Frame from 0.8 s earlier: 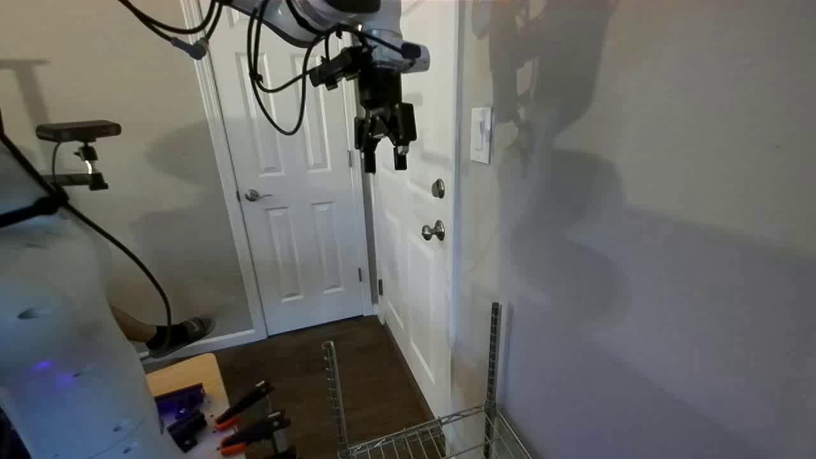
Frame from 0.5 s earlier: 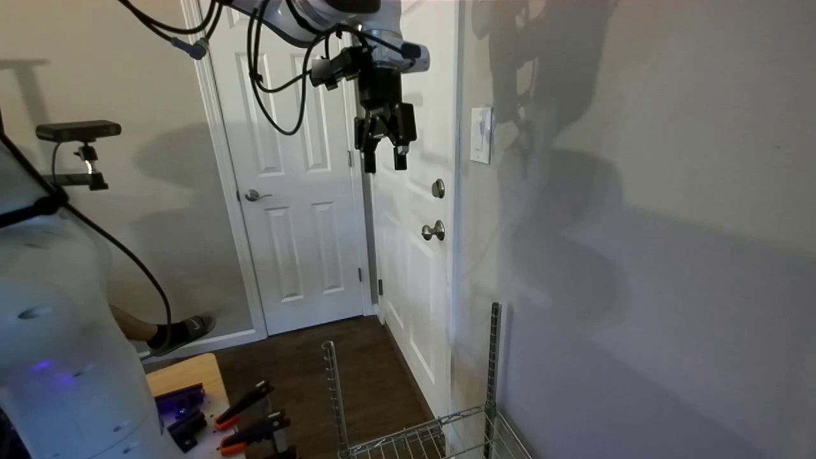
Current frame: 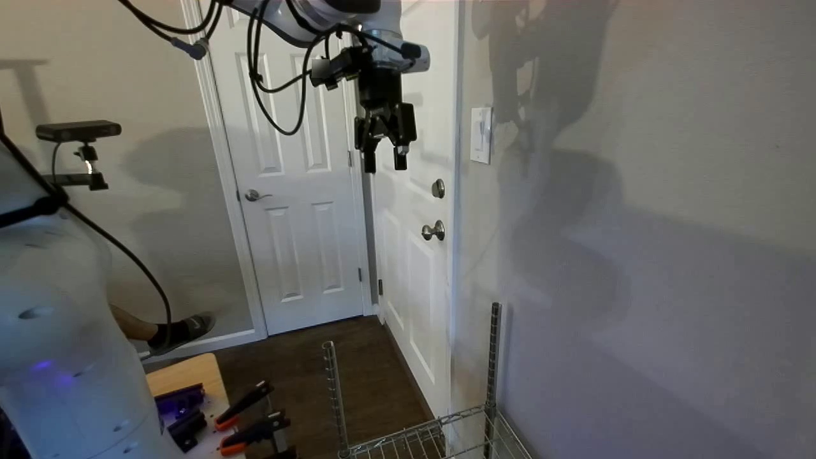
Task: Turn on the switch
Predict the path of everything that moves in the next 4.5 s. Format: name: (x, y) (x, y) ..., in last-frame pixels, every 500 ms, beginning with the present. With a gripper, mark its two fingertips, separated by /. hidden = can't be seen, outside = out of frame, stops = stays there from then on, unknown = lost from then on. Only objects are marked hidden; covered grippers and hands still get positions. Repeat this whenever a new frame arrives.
black robot gripper: (370, 172)/(400, 170) (371, 175)/(397, 172) (402, 167)/(421, 152) (435, 158)/(448, 131) (460, 148)/(468, 113) (467, 134)/(470, 103) (477, 125)/(478, 93) (480, 125)/(482, 93) (466, 139)/(471, 105) (450, 154)/(459, 119)

